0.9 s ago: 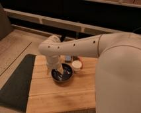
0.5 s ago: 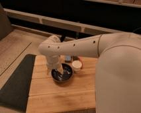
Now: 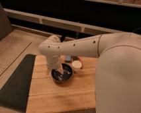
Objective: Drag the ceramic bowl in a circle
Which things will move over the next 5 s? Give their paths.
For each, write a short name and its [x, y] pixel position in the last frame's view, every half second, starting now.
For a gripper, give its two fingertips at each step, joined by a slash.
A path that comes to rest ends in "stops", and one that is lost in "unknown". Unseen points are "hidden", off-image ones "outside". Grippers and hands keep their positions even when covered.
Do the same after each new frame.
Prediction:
robot's right gripper: [49, 74]/[62, 73] [49, 74]/[62, 73] [49, 74]/[62, 73] [50, 68]/[63, 65] [51, 58]/[64, 54] [53, 66]/[66, 62] [59, 73]/[72, 70] [63, 73]/[75, 72] [63, 74]/[75, 72] [63, 76]/[74, 75] [64, 77]/[73, 77]

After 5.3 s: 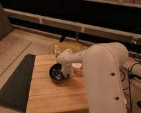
black ceramic bowl: [60, 73] [56, 76] [57, 80] [59, 75] [61, 70] [62, 71] [61, 76] [64, 74] [65, 71] [61, 70] [61, 72]
small white cup: [77, 67] [77, 67] [77, 67] hidden hidden hidden [80, 63] hidden hidden hidden hidden
robot's right gripper: [66, 77]/[71, 77] [63, 77]/[64, 77] [67, 79]/[68, 79] [75, 76]/[76, 76] [72, 71]/[73, 70] [66, 70]/[67, 70] [69, 75]/[70, 74] [76, 76]/[77, 76] [74, 70]/[75, 70] [69, 68]/[70, 68] [70, 72]/[75, 71]

